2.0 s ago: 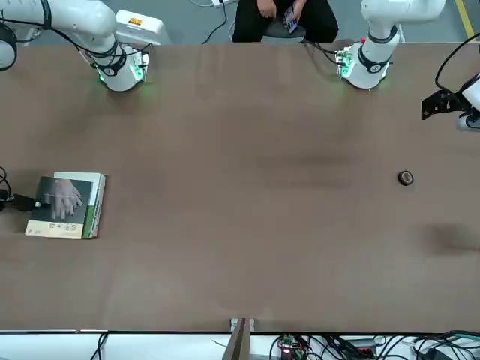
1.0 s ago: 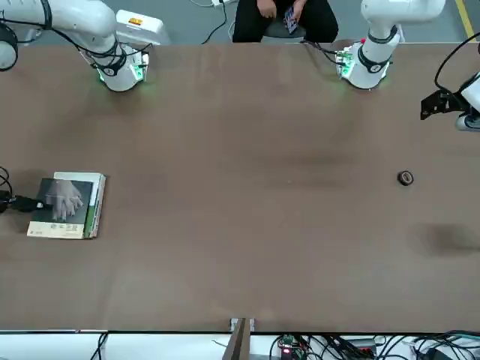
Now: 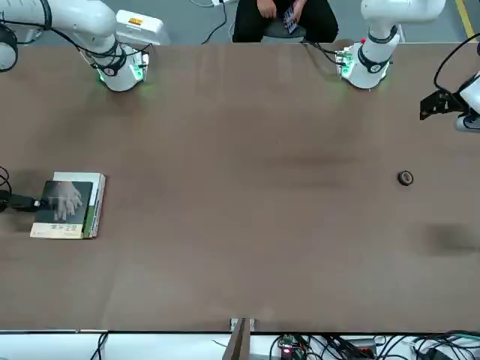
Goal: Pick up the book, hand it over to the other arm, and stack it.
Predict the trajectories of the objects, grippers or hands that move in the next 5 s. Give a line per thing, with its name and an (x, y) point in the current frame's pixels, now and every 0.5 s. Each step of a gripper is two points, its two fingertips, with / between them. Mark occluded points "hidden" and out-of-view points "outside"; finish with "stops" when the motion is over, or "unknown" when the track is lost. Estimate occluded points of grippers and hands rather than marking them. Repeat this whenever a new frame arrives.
left gripper: (54, 205)/(54, 209) (55, 202)/(54, 209) (50, 202)/(50, 208) (39, 200)/(38, 207) (26, 196)/(25, 205) (10, 194)/(1, 204) outside outside outside outside outside

